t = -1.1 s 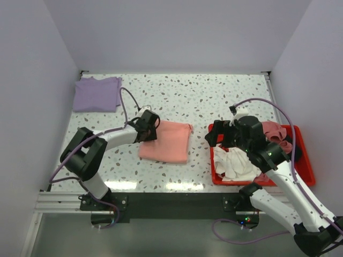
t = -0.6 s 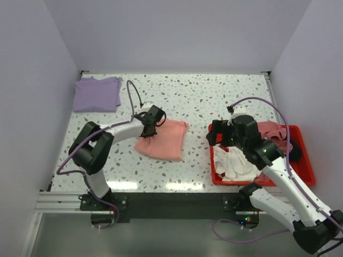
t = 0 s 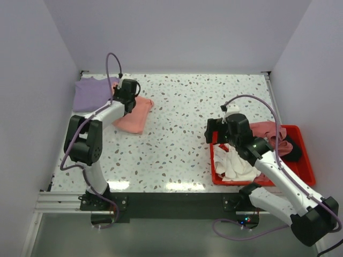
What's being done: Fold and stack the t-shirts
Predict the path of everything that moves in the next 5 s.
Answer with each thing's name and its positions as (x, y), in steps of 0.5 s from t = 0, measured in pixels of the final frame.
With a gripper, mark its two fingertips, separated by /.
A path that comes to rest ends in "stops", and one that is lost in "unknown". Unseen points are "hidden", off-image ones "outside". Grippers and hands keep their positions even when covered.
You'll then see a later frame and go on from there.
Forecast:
folded salmon pink t-shirt: (132, 112) (125, 95) (115, 83) (113, 81) (108, 77) (104, 85) (100, 88) (97, 89) stops
robot's left gripper: (116, 100)/(116, 100) (110, 80)/(111, 80) (107, 68)/(108, 68) (105, 63)/(106, 63) (100, 61)/(101, 61) (94, 73)/(94, 73) (89, 80)/(89, 80) (75, 80)/(92, 80) (78, 66)/(96, 59) (123, 108)/(141, 104) (123, 142)/(142, 137)

